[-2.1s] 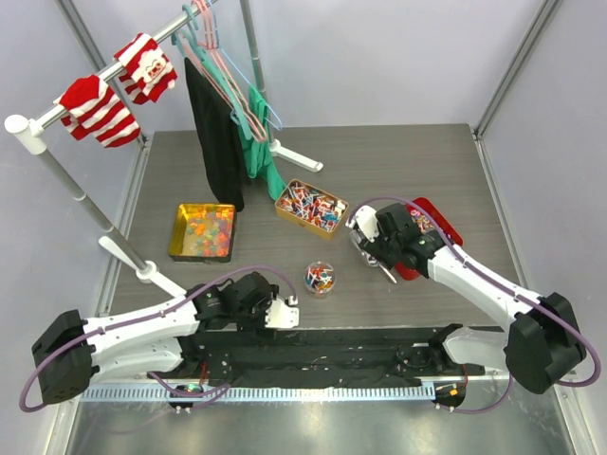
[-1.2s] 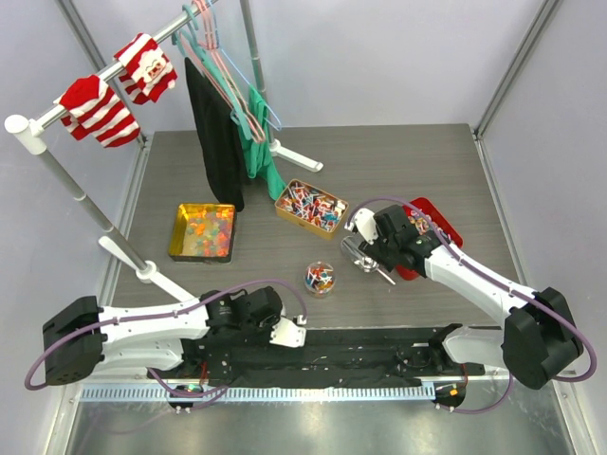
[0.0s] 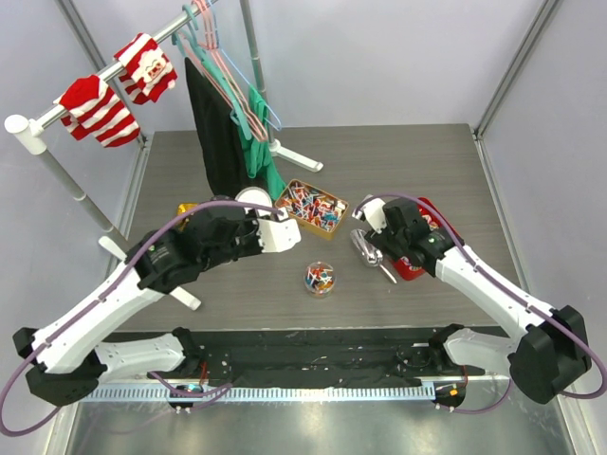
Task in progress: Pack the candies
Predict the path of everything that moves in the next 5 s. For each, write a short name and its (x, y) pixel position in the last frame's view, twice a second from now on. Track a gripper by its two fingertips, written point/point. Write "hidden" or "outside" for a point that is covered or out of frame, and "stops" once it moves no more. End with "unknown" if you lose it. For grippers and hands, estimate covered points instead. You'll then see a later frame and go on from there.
round silver lid: (253, 203) hidden (316, 213) (343, 186) (356, 175) (357, 179) (357, 183) (358, 182) (358, 184) (358, 187) (358, 192)
black cloth on hanger: (216, 135) (216, 135) (216, 135) (212, 129) (205, 126) (203, 127) (208, 127) (205, 127) (207, 127) (210, 130) (225, 141)
green cloth on hanger: (257, 144) (257, 144) (257, 144) (253, 133) (248, 120) (246, 115) (249, 118) (249, 118) (248, 117) (254, 114) (285, 114)
robot's left gripper: (260, 227)/(260, 228) (293, 230)/(293, 231) (316, 232)/(316, 233) (345, 182)/(345, 183) (350, 165)/(350, 165) (351, 172)/(351, 172) (350, 174)/(350, 174) (350, 174)/(350, 174) (350, 176)/(350, 175) (353, 182)/(346, 172) (320, 160)/(314, 156)
robot's right gripper: (391, 245)/(406, 227) (391, 234)/(406, 215) (395, 226)/(412, 207) (391, 217)/(419, 186) (367, 219)/(389, 183) (356, 204)/(375, 166) (353, 202)/(370, 164) (352, 201)/(365, 168) (353, 204)/(365, 171) (353, 206)/(366, 172) (353, 212)/(365, 179)

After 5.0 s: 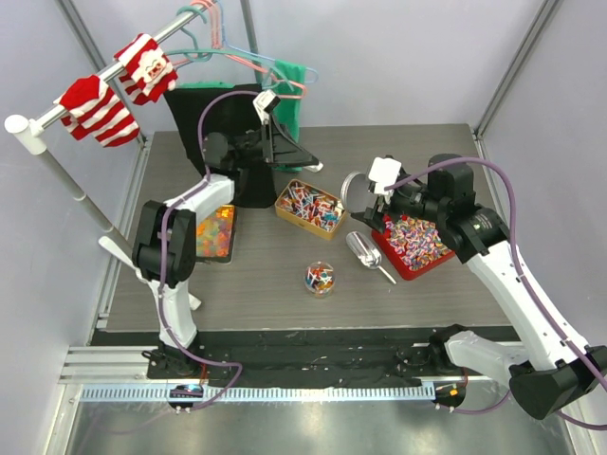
round silver lid: (358, 192) (355, 195) (354, 196) (353, 198) (351, 207) (348, 225) (334, 248) (328, 264) (325, 274) stops
robot's left gripper: (319, 161)/(313, 157) (311, 179)/(318, 186) (285, 248)/(298, 268) (292, 261)/(301, 289) (297, 274)/(304, 305) (311, 268)/(318, 297) (317, 270)/(322, 295) (322, 271)/(325, 300) stops
robot's right gripper: (353, 212)/(364, 179) (351, 214)/(363, 182) (350, 215)/(361, 184) (350, 216)/(361, 185) (350, 226)/(360, 196) (350, 244)/(357, 216) (339, 266)/(343, 238) (340, 279)/(341, 252) (340, 288)/(339, 260) (336, 292)/(334, 264) (334, 291)/(332, 264)

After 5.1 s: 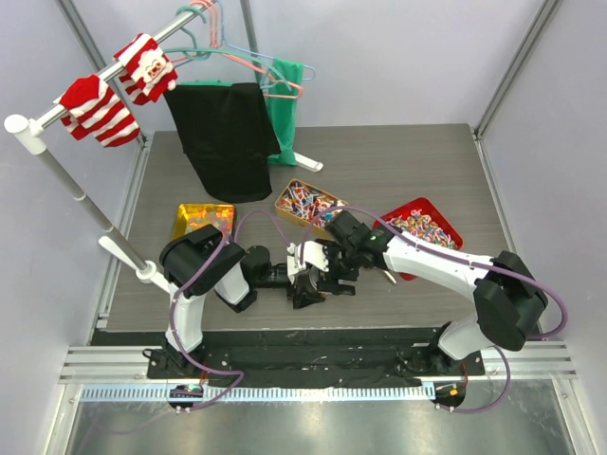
robot's right gripper: (334, 292)/(332, 264) (332, 293)/(329, 262) (331, 292)/(329, 262) (333, 289)/(332, 262) (335, 289)/(334, 262) (334, 289)/(333, 263) (334, 290)/(333, 263) (334, 292)/(333, 261) (335, 276)/(336, 254) (321, 265)/(323, 254) (322, 266)/(323, 260)

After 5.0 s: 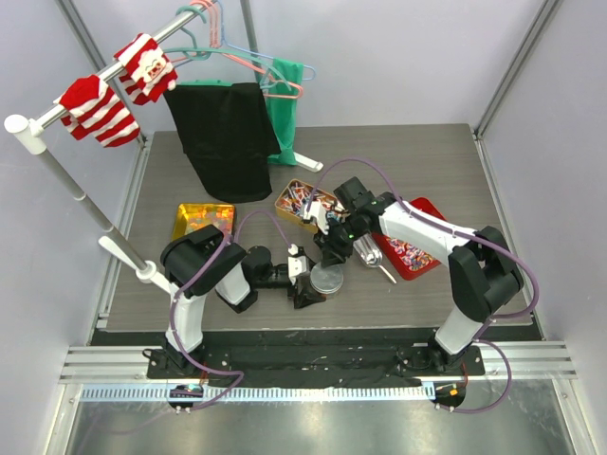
robot's right gripper: (322, 266)/(323, 259) (324, 268)/(325, 264) (325, 267)/(326, 259) (322, 264)/(322, 260) (327, 264)/(328, 262) (340, 272)/(340, 270) (347, 281)/(347, 279) (325, 261)/(326, 257) (320, 263)/(320, 260) (327, 264)/(327, 262) (344, 283)/(345, 281)

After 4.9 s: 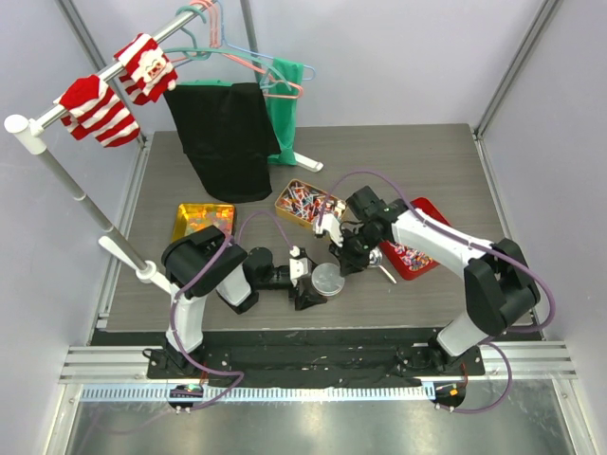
robot's left gripper: (323, 271)/(326, 299) (323, 270)/(326, 298) (323, 269)/(326, 297) (323, 269)/(326, 297) (323, 270)/(326, 298) (324, 273)/(326, 304) (327, 276)/(328, 306) (330, 279)/(330, 306) (329, 273)/(332, 300) (330, 271)/(333, 297) (324, 259)/(331, 284)
robot's right gripper: (341, 275)/(341, 273) (343, 279)/(343, 276) (319, 258)/(320, 253) (322, 266)/(322, 261) (331, 266)/(331, 263) (335, 271)/(335, 268) (334, 272)/(335, 269) (333, 271)/(334, 269) (330, 267)/(330, 265) (342, 268)/(342, 266) (350, 277)/(350, 274)

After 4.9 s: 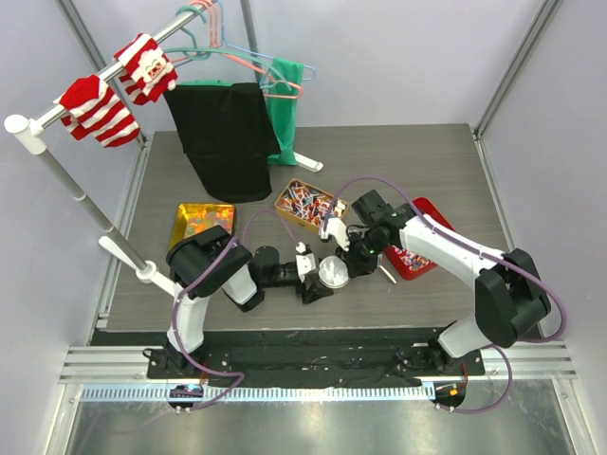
round silver lid: (334, 271) (332, 265) (331, 263) (333, 264) (335, 264) (334, 264) (333, 263) stops
robot's left gripper: (327, 265)/(332, 291) (323, 257)/(331, 282) (323, 257)/(331, 282) (326, 257)/(332, 282) (326, 258)/(333, 283) (326, 258)/(333, 283) (326, 259)/(333, 283) (321, 252)/(330, 281) (312, 260)/(318, 291) (298, 225)/(302, 260) (223, 135)/(255, 171)
robot's right gripper: (350, 276)/(350, 274) (332, 263)/(334, 255) (320, 257)/(321, 250) (321, 254)/(322, 248) (328, 250)/(329, 248) (338, 253)/(338, 250) (341, 255)/(342, 252) (348, 264)/(354, 247) (351, 249)/(361, 223) (367, 224)/(388, 195) (426, 149)/(475, 131)

